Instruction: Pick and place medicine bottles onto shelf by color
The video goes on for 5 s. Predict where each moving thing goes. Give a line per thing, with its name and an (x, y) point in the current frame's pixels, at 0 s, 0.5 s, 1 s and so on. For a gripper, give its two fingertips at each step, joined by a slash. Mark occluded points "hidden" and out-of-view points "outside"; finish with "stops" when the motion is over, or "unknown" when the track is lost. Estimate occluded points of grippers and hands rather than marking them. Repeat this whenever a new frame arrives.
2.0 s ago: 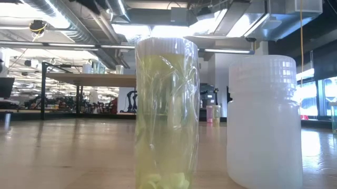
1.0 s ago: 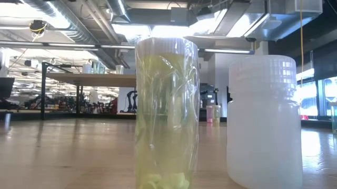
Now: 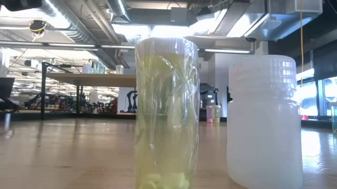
robot's right gripper: outside outside outside outside outside (170, 20)/(165, 33) (189, 26)/(181, 37) outside/(192, 1) outside/(206, 8) (198, 16)/(196, 32) (180, 46)/(180, 57)

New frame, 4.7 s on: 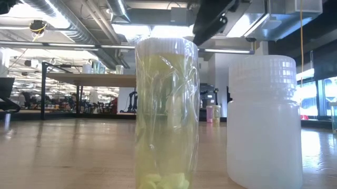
small white plastic bottle: (176, 110) (176, 110) (176, 110) (176, 110) (176, 110) (168, 99) (147, 70) (115, 51) (83, 66) (78, 96) (79, 103)
robot's right gripper: (193, 33)/(193, 46) (181, 57)/(180, 66) (179, 77)/(178, 83) (180, 87)/(179, 91) (173, 104)/(174, 105) (170, 110)/(172, 111) (153, 87)/(157, 92) (109, 21)/(116, 31) (66, 64)/(76, 70) (66, 84)/(77, 88) (66, 86)/(79, 91)

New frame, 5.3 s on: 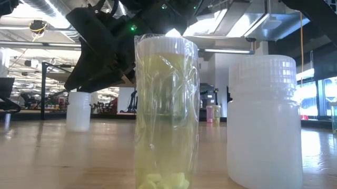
small white plastic bottle: (78, 112) (78, 112) (78, 112) (78, 112) (78, 112) (78, 112) (78, 112) (79, 112) (79, 112) (81, 112) (80, 100)
robot's left gripper: outside outside (17, 7)/outside (39, 57)/(25, 44) (68, 83)/(63, 81) (82, 90)/(80, 91) (83, 102)/(81, 106) (83, 103)/(81, 106) (82, 109)/(80, 113) (82, 109)/(81, 111) (78, 106)/(76, 107)
robot's right gripper: (66, 86)/(80, 91) (72, 55)/(85, 64) outside outside outside outside stops

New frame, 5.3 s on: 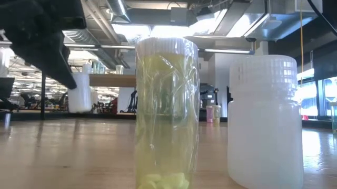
small white plastic bottle: (79, 93) (80, 66) (81, 38) (83, 11) (80, 15) (77, 18) (72, 31) (66, 44) (68, 55) (79, 66) (84, 70)
robot's left gripper: (77, 90)/(75, 88) (72, 56)/(71, 53) (73, 26)/(74, 21) (74, 13)/(75, 9) (71, 15)/(75, 12) (72, 24)/(77, 22) (68, 31)/(74, 30) (60, 42)/(66, 43) (60, 54)/(66, 55) (64, 57)/(69, 58) (64, 57)/(69, 57)

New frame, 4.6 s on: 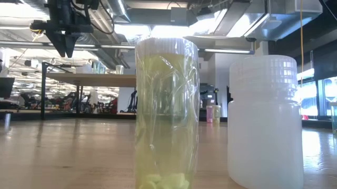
robot's left gripper: (64, 57)/(70, 58) (63, 55)/(68, 56) (64, 43)/(68, 42) (65, 42)/(69, 41) (83, 51)/(88, 50) (82, 58)/(87, 58) (81, 58)/(86, 58) (81, 58)/(86, 58) (80, 58)/(86, 58) (79, 59)/(88, 60) (77, 67)/(88, 70)

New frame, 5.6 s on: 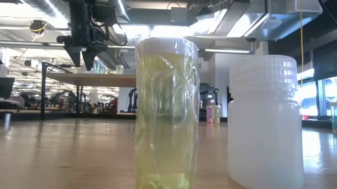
small white plastic bottle: (85, 70) (85, 70) (85, 70) (85, 70) (85, 70) (85, 70) (85, 70) (82, 69) (75, 54) (76, 43) (77, 38)
robot's left gripper: (79, 68)/(89, 71) (79, 68)/(89, 72) (79, 72)/(89, 75) (79, 71)/(89, 75) (79, 73)/(90, 76) (81, 74)/(90, 76) (82, 74)/(88, 76) (76, 72)/(82, 74) (68, 56)/(74, 57) (63, 40)/(69, 38) (88, 43)/(91, 37)

